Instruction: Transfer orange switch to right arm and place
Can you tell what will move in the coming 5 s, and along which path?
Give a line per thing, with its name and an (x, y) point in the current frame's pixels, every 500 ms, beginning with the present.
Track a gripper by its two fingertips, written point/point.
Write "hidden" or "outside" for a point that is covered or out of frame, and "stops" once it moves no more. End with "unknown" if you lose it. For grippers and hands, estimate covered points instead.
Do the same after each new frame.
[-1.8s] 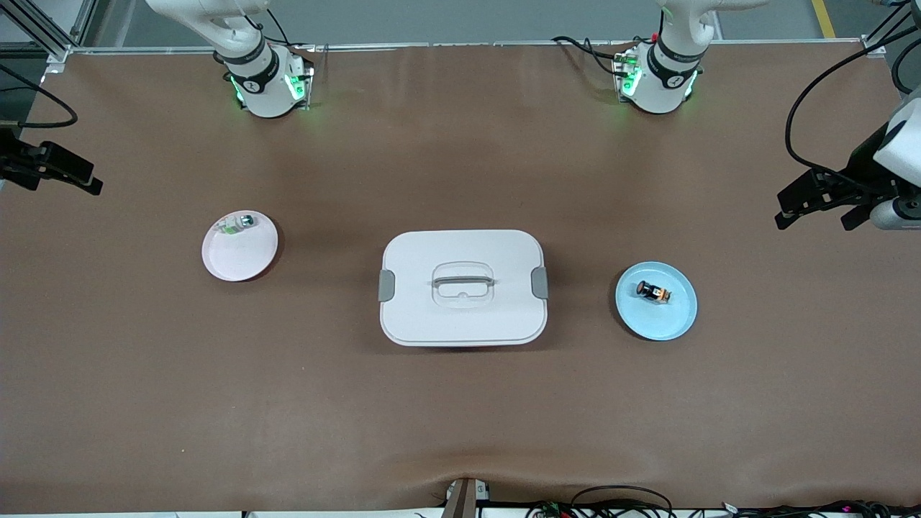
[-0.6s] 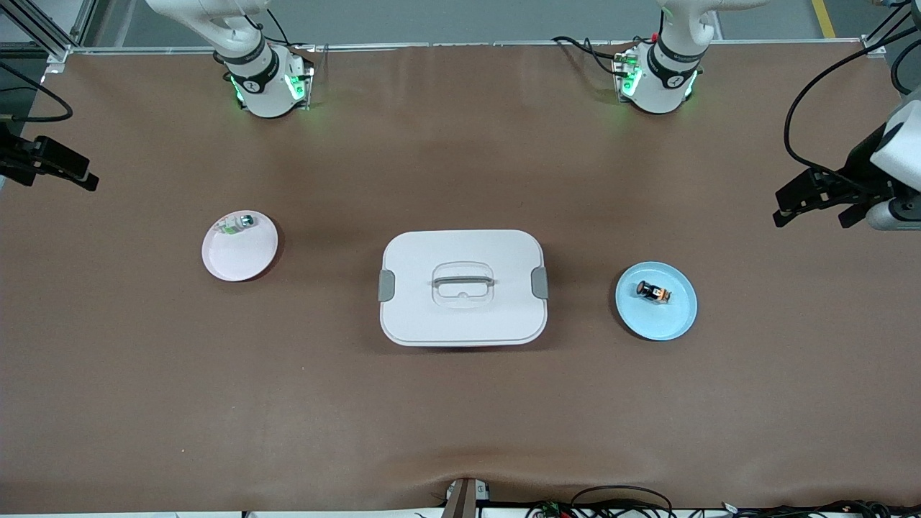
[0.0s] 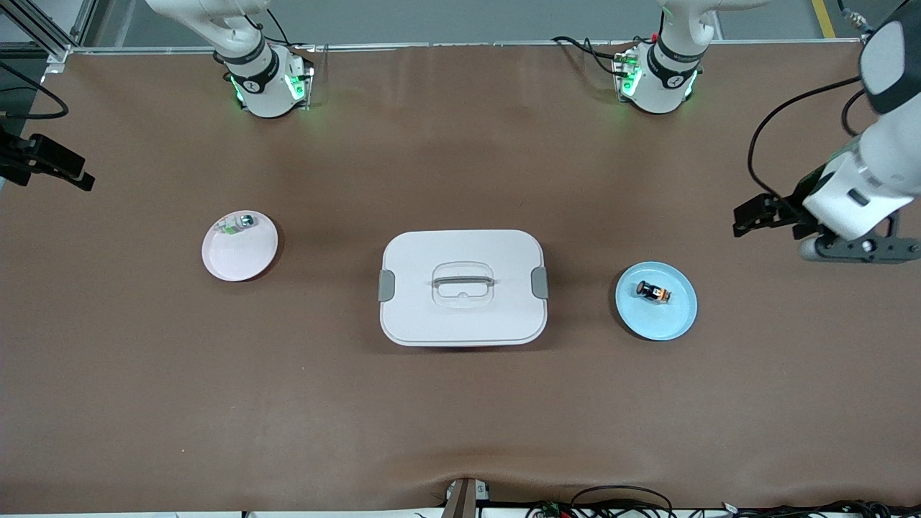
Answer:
orange and black switch: (653, 292) (653, 292) (653, 292) (653, 292) (653, 292) (653, 292) (653, 292) (653, 292) (653, 292) (658, 285) (664, 263)
robot's left gripper: (736, 233)/(791, 235) (689, 261)/(736, 267) (666, 278)/(707, 289) (649, 289)/(687, 299) (636, 285)/(672, 296) (635, 288)/(670, 298) (634, 288)/(669, 300) (635, 287)/(670, 300) (638, 289)/(665, 299) (642, 285)/(669, 295) (657, 270)/(688, 274)
robot's right gripper: (30, 180)/(89, 185) (25, 183)/(86, 187) (24, 184)/(84, 189) (22, 184)/(82, 189) (23, 185)/(83, 189) (24, 186)/(84, 190) (25, 191)/(85, 196) (25, 191)/(86, 195) (25, 191)/(86, 195) (22, 191)/(82, 195) (2, 186)/(61, 194)

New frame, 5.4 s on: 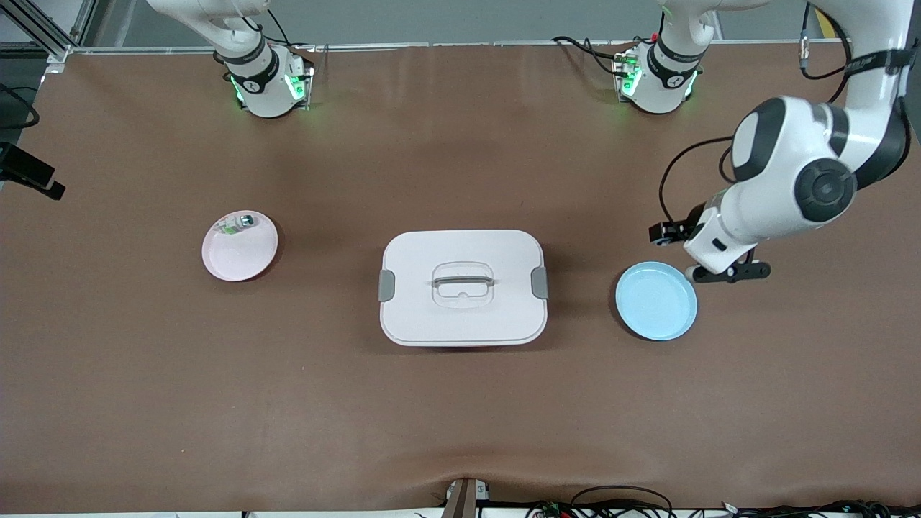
orange and black switch: (663, 235) (606, 193) (524, 170) (471, 167) (421, 166) (370, 164) (369, 164) (368, 164) (368, 164) (366, 168) (364, 179)
robot's left gripper: (655, 238)/(688, 236) (596, 198)/(626, 182) (516, 188)/(535, 158) (443, 202)/(447, 163) (388, 202)/(389, 164) (369, 197)/(370, 160) stops
robot's right gripper: outside/(59, 194) (25, 190)/(87, 195) (86, 182)/(132, 190) (137, 156)/(166, 168) (242, 143)/(270, 152) (312, 149)/(348, 151) (331, 166)/(370, 163) (340, 173)/(379, 169) (351, 176)/(389, 172) (369, 176)/(388, 173) (368, 175)/(387, 171)

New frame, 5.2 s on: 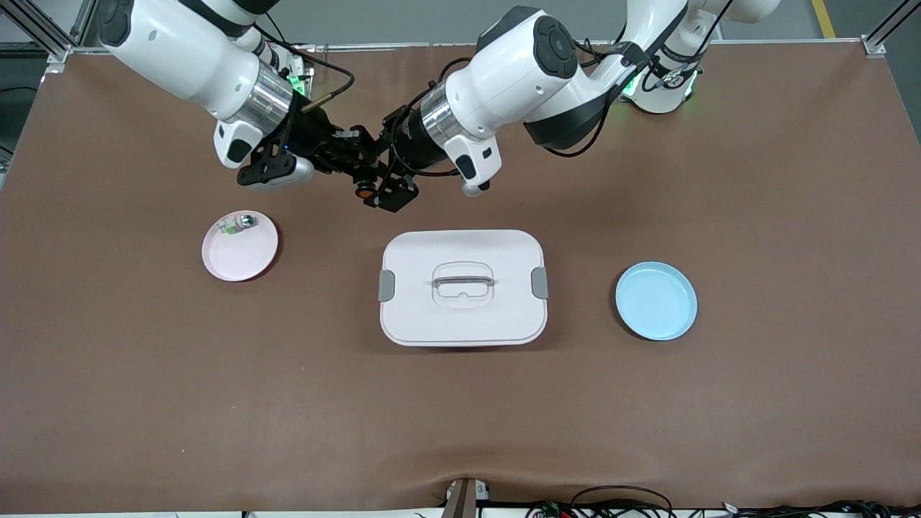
orange and black switch: (363, 184) (316, 194) (256, 206) (225, 218) (220, 226) (223, 231) (225, 236) (233, 243) (240, 251) stops
robot's left gripper: (368, 201)/(371, 154) (370, 204)/(372, 156) (395, 223)/(398, 177) (457, 226)/(467, 186) (515, 216)/(539, 184) (591, 209)/(634, 192) (675, 214)/(721, 206) (735, 210)/(785, 205) (744, 209)/(795, 204) (752, 209)/(803, 203) (767, 207)/(816, 203)
robot's right gripper: (366, 176)/(385, 172) (314, 191)/(333, 179) (241, 210)/(257, 193) (202, 229)/(214, 209) (205, 239)/(214, 221) (216, 243)/(224, 226) (213, 245)/(220, 230) (223, 253)/(229, 238) (231, 262)/(237, 248) (235, 263)/(241, 248) (227, 272)/(240, 242)

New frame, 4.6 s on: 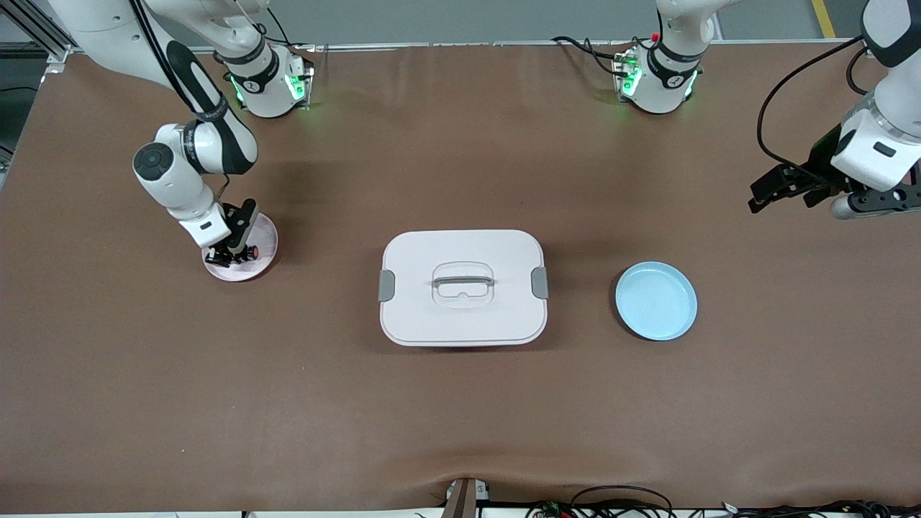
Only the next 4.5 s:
robot's left gripper: (753, 209)/(804, 203) (767, 207)/(817, 203) (788, 205)/(843, 201) (800, 200)/(859, 196) stops
robot's right gripper: (234, 263)/(240, 249) (226, 274)/(240, 243) (209, 273)/(229, 241) (167, 268)/(197, 237) (120, 275)/(165, 252) (66, 265)/(121, 250) (30, 244)/(90, 239) (7, 215)/(67, 213) outside/(66, 183) (2, 184)/(66, 185)

